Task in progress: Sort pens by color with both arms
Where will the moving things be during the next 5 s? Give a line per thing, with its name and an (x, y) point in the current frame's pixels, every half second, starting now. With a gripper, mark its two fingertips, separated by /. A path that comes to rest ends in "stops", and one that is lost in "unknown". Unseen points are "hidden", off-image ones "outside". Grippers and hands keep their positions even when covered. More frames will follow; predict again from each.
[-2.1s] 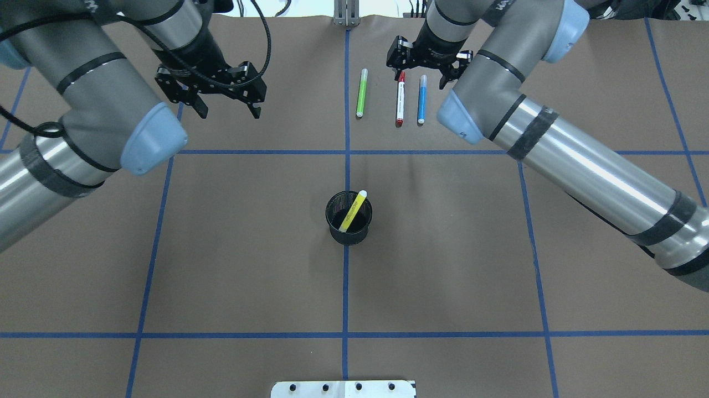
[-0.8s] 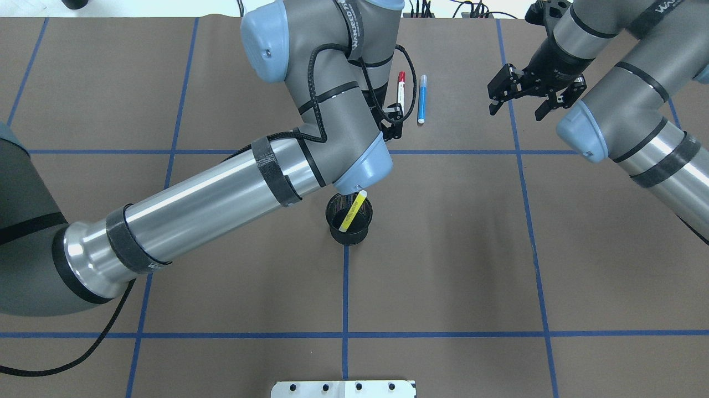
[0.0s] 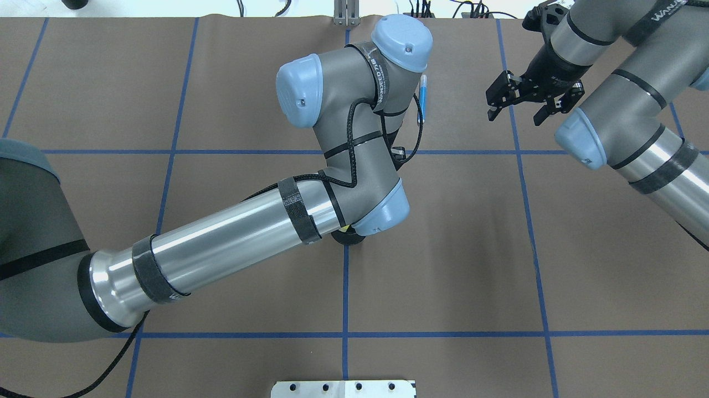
yellow pen: (353, 211) hidden hidden hidden hidden hidden hidden hidden (347, 76) (344, 32) (342, 34)
robot's left gripper: (338, 180)/(372, 183) (346, 189)/(372, 191) (352, 193)/(370, 194) (354, 194)/(367, 196) (356, 195)/(365, 196) (360, 190)/(369, 191) (362, 152)/(372, 152) (354, 97)/(365, 96) (335, 56)/(344, 54) (330, 17)/(338, 15) (327, 17)/(334, 15)

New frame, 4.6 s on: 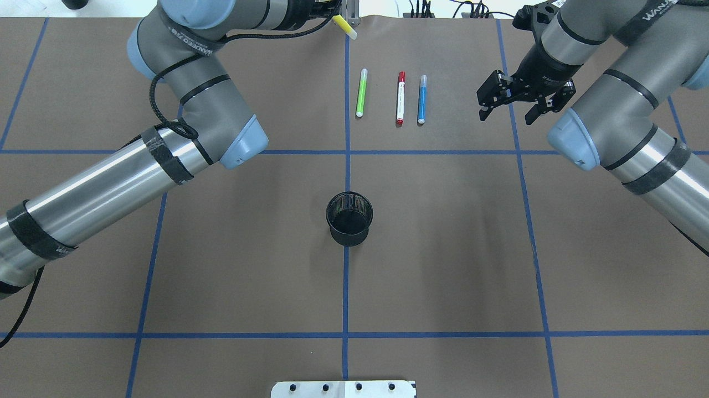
yellow pen: (342, 25) (342, 37) (330, 66) (328, 77) (333, 96) (336, 102) stops
robot's left gripper: (327, 12)/(335, 10) (327, 28)/(334, 27) (310, 64)/(316, 62) (314, 70)/(321, 69) (313, 71)/(329, 69) (309, 74)/(338, 72) (291, 78)/(327, 81) (188, 66)/(230, 81) outside/(40, 53) outside outside
robot's right gripper: (482, 118)/(524, 121) (482, 119)/(524, 122) (481, 120)/(523, 123) (481, 121)/(523, 123) (482, 121)/(524, 123) (481, 121)/(523, 123) (489, 110)/(532, 113) (539, 92)/(582, 92) (668, 106)/outside outside outside

